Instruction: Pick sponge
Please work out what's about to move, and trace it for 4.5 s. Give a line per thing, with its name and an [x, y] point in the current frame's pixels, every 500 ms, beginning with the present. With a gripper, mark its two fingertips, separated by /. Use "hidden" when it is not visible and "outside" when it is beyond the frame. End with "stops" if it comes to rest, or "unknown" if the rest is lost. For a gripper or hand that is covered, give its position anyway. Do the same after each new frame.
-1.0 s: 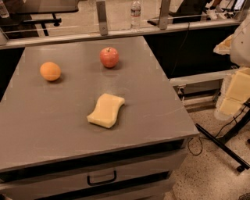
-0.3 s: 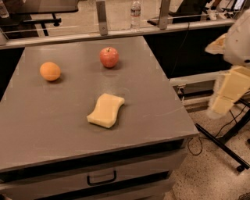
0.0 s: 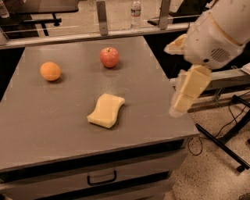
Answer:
yellow sponge: [106, 111] [106, 111] [106, 111] [106, 111] [106, 111] [106, 111] [106, 111] [105, 110] [104, 107] [101, 105]
robot gripper: [165, 50]/[175, 115] [134, 55]/[144, 120] [115, 62]/[127, 123] [107, 68]/[120, 123] [108, 74]/[117, 123] [107, 79]/[115, 124] [103, 82]/[114, 124] [100, 87]/[112, 123] [100, 95]/[108, 120] [97, 95]/[105, 116]

